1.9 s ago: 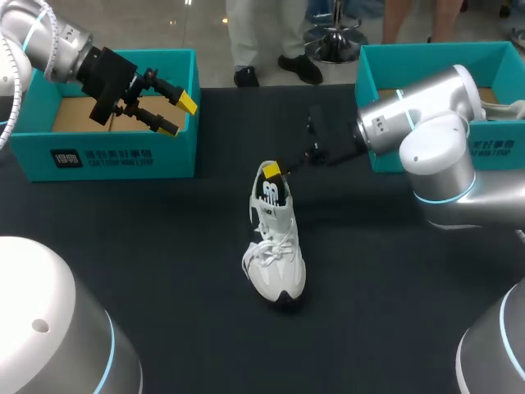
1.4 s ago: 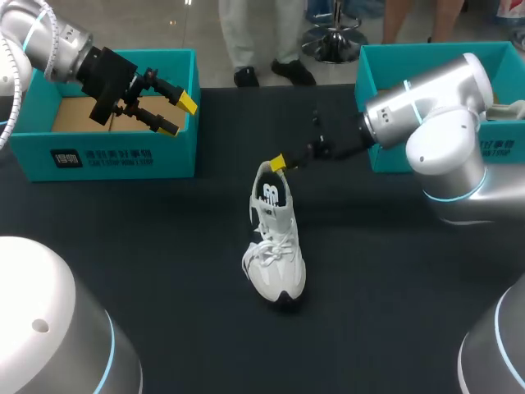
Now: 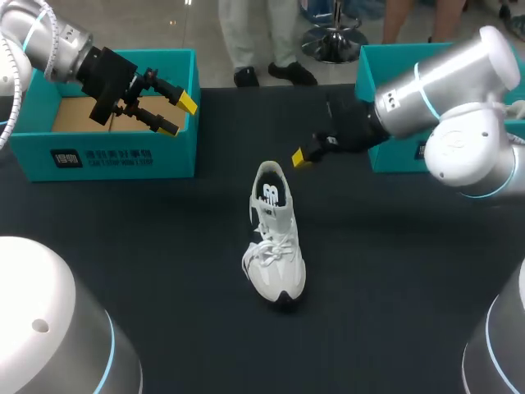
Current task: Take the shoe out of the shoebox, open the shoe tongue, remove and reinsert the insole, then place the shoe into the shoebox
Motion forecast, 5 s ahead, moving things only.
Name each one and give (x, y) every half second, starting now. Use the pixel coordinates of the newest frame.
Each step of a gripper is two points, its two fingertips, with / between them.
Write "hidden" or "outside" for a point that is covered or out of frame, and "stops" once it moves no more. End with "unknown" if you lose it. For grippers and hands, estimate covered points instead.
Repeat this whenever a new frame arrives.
robot's right gripper: (294, 162)/(294, 162) (284, 159)/(284, 159) (282, 166)/(282, 166) (280, 164)/(280, 164) (268, 186)/(268, 186) (270, 205)/(270, 205) (274, 219)/(274, 219) (274, 210)/(274, 210) (274, 203)/(274, 203) (273, 201)/(273, 201) (274, 194)/(274, 194)

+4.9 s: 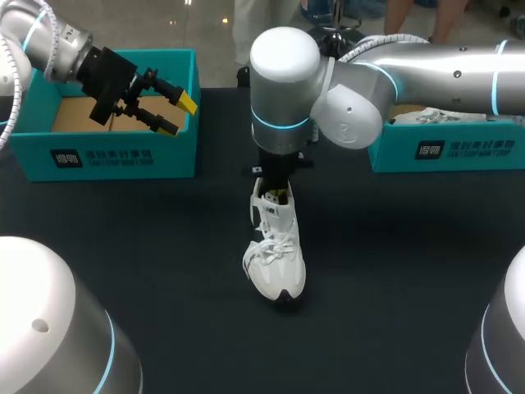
robot's right gripper: (275, 193)/(275, 193) (272, 201)/(272, 201) (271, 193)/(271, 193) (271, 188)/(271, 188) (275, 198)/(275, 198) (273, 206)/(273, 206) (259, 207)/(289, 205) (256, 208)/(298, 205) (253, 209)/(296, 205) (246, 219)/(292, 216) (245, 225)/(292, 223)

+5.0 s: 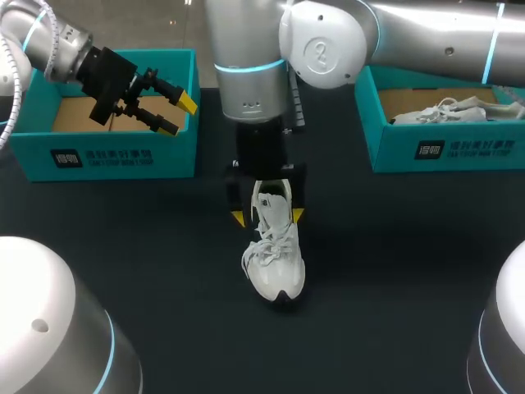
robot's right gripper: (245, 225)/(292, 223) (265, 225)/(278, 224) (278, 226)/(278, 226) (285, 215)/(285, 215) (289, 212)/(289, 212) (278, 205)/(278, 205) (281, 202)/(281, 202) (276, 202)/(276, 202) (274, 202)/(274, 202) (271, 193)/(271, 193) (267, 187)/(267, 187)

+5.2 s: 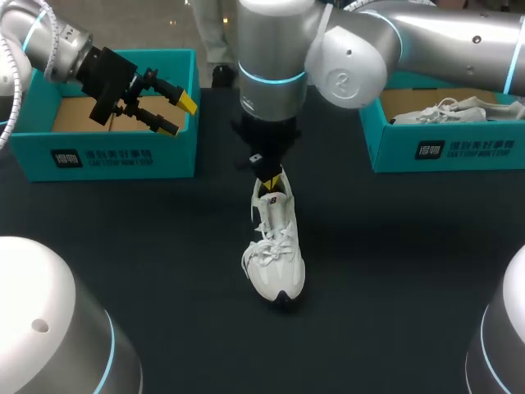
white sneaker: (275, 238) (275, 238) (275, 238) (275, 238) (275, 238) (275, 238) (276, 236) (283, 229) (290, 199) (296, 167) (294, 166)
robot's right gripper: (267, 186)/(267, 186) (271, 173)/(271, 173) (269, 168)/(269, 168) (269, 162)/(269, 159) (273, 170)/(273, 148) (273, 183)/(272, 161) (275, 182)/(274, 172) (273, 179)/(273, 175) (278, 150)/(278, 145) (280, 113)/(280, 108) (280, 107)/(279, 102)

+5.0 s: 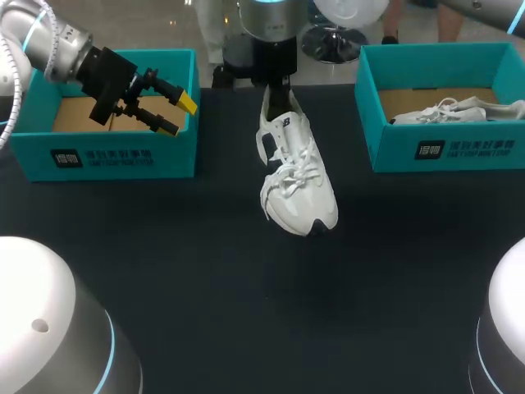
white sneaker: (294, 166) (325, 152) (356, 139) (381, 128) (382, 129) (397, 119) (413, 109) (430, 100) (449, 91) (481, 81) (487, 73)
robot's right gripper: (280, 107)/(279, 102) (289, 100)/(289, 95) (331, 83)/(330, 78) (361, 77)/(361, 72) (365, 79)/(364, 74) (375, 73)/(374, 68) (413, 55)/(413, 51) (427, 51)/(427, 47) (432, 49)/(432, 44) (472, 37)/(471, 33) (490, 34)/(490, 30)

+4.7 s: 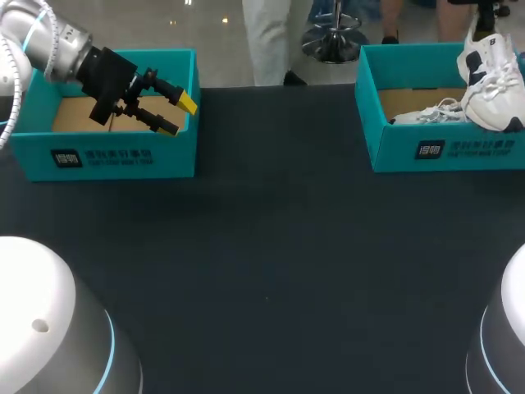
white sneaker: (493, 77) (483, 70) (472, 63) (457, 58) (449, 55) (447, 53) (447, 50) (453, 57) (452, 71) (452, 78) (453, 84)
robot's right gripper: (481, 34)/(481, 30) (490, 34)/(491, 31) (494, 32)/(496, 29) (495, 33)/(499, 30) (503, 33)/(508, 31) (503, 35)/(508, 33) (508, 37)/(514, 37) (511, 46)/(517, 45) (510, 64)/(515, 63) (511, 71)/(517, 70) (510, 77)/(516, 76)

